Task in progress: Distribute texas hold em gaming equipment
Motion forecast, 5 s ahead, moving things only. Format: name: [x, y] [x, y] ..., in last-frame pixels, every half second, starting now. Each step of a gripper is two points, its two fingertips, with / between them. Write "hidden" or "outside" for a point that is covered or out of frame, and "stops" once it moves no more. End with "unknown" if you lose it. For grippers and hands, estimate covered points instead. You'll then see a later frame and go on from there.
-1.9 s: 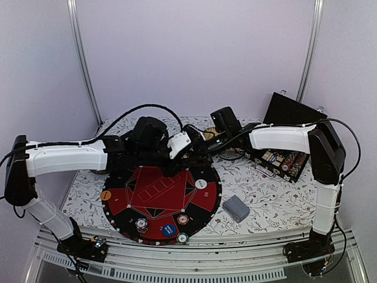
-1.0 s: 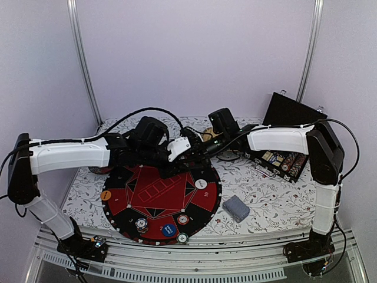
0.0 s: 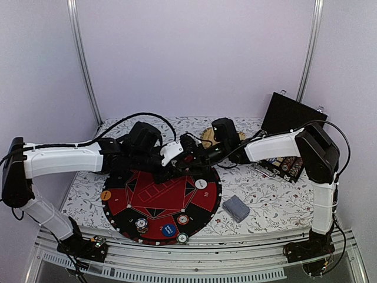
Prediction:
robot's left gripper: [177, 165]/[181, 174] [156, 172]/[162, 178] [112, 183]/[120, 183] [101, 182]/[109, 180] [101, 184]/[109, 181] [93, 189]/[100, 185] [93, 188]/[100, 184] [93, 188]/[100, 184] [94, 190]/[101, 185] [94, 191]/[104, 184] [89, 191]/[106, 178]
robot's right gripper: [178, 165]/[180, 173] [199, 155]/[203, 164] [206, 153]/[213, 157] [213, 157]/[218, 158] [214, 159]/[220, 159] stops

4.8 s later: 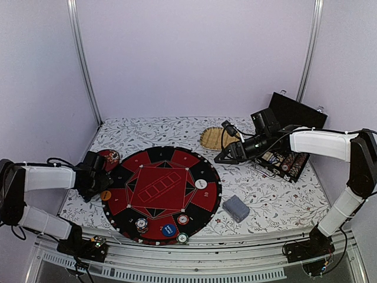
deck of blue-backed cards: [236, 209] [236, 209] [236, 209] [236, 209] [236, 209] [236, 209] [224, 196] [203, 172] [190, 167] [183, 172] [182, 176]
blue-backed playing card: [236, 207] [236, 207] [236, 207] [236, 207] [236, 207] [236, 207] [224, 194] [203, 171] [190, 165] [183, 171] [182, 174]
robot's left gripper: [90, 194]/[107, 181] [87, 155]/[107, 144] [126, 137]/[147, 141] [133, 142]/[152, 150] [135, 142]/[154, 149] [135, 144]/[154, 152] [141, 147]/[158, 153] [162, 149]/[172, 150] [174, 159]/[179, 155] [174, 164]/[178, 161] [182, 170]/[183, 169]
robot's right gripper: [216, 160]/[221, 159] [217, 148]/[229, 144] [220, 195]/[238, 184] [229, 220]/[249, 207] [232, 219]/[252, 206] [231, 220]/[244, 210] [232, 218]/[242, 210] [206, 188]/[215, 178] [194, 180]/[199, 168] [190, 184]/[193, 171] [189, 183]/[192, 171]

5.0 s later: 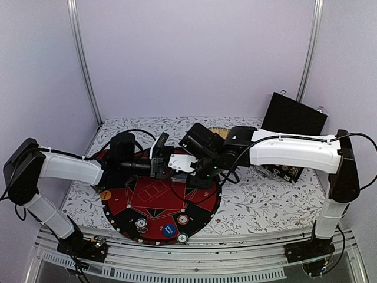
robot's left gripper: [182, 170]/[183, 170] [178, 170]/[179, 170] [178, 168]/[178, 168] [177, 168]/[178, 168] [178, 168]/[179, 168] [179, 168]/[179, 168] [174, 164]/[179, 166] [170, 164]/[178, 167] [169, 160]/[171, 161] [164, 162]/[170, 164] [165, 166]/[169, 167]
robot's right gripper: [189, 183]/[192, 171] [192, 194]/[198, 165] [186, 188]/[193, 159] [182, 189]/[188, 163] [182, 186]/[187, 167] [183, 186]/[187, 169] [184, 184]/[188, 168] stops

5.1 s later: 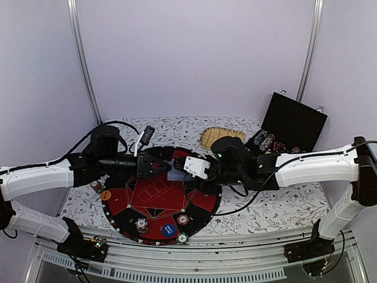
deck of blue-backed cards: [181, 175] [182, 175] [182, 175] [183, 176] [188, 174] [197, 172] [205, 170] [210, 166] [211, 166] [212, 165] [217, 161]
blue-backed playing card: [180, 171] [181, 171] [182, 171] [182, 171] [177, 166] [167, 159] [159, 167] [157, 177] [164, 183] [175, 193] [189, 216]
robot's left gripper: [167, 167]/[170, 168] [170, 168]/[170, 168] [170, 169]/[170, 170] [171, 169]/[173, 169] [169, 165]/[169, 165] [153, 157]/[153, 157] [147, 167]/[147, 167] [145, 174]/[145, 174] [139, 176]/[139, 176] [165, 187]/[165, 187] [182, 213]/[182, 213]
robot's right gripper: [185, 182]/[188, 169] [185, 183]/[188, 171] [187, 182]/[190, 169] [186, 183]/[189, 171] [188, 184]/[191, 172] [200, 181]/[203, 171] [210, 176]/[214, 167] [213, 176]/[217, 166] [213, 176]/[217, 166] [215, 175]/[219, 165] [221, 169]/[225, 159]

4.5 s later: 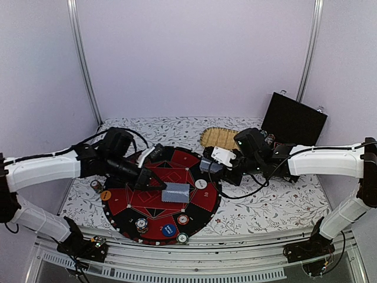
deck of blue-backed cards: [212, 165] [217, 161] [219, 160] [219, 160] [219, 160] [213, 161] [205, 164] [209, 160] [220, 160] [222, 159] [223, 158]
blue-backed playing card: [176, 193] [189, 216] [195, 224] [198, 225] stops
robot's left gripper: [165, 187]/[165, 187] [182, 213]/[182, 213] [192, 215]/[192, 215] [195, 216]/[195, 216] [195, 204]/[197, 213] [184, 189]/[187, 205] [180, 149]/[192, 155] [172, 164]/[181, 170] [194, 199]/[200, 208] [198, 211]/[201, 219] [199, 214]/[201, 222]
robot's right gripper: [215, 175]/[219, 165] [221, 169]/[225, 159] [221, 169]/[225, 159] [221, 169]/[226, 160] [221, 170]/[226, 160] [220, 170]/[224, 160] [201, 178]/[204, 168] [210, 171]/[214, 162] [222, 171]/[227, 163] stops

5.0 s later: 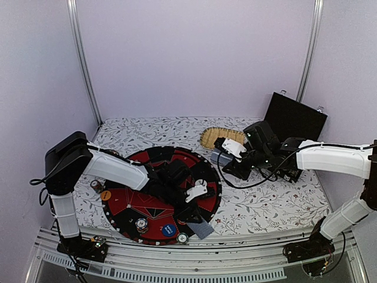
blue-backed playing card: [200, 227] [200, 227] [199, 224] [198, 217] [173, 197] [141, 194] [125, 202] [124, 204] [122, 206] [115, 209] [111, 211]
robot's left gripper: [199, 213]/[201, 222] [200, 212]/[202, 221] [200, 217]/[200, 217] [196, 212]/[196, 212] [172, 184]/[172, 184] [125, 187]/[125, 187] [113, 192]/[113, 192] [111, 194]/[127, 191] [121, 201]/[137, 199] [111, 206]/[126, 203] [103, 202]/[120, 200]

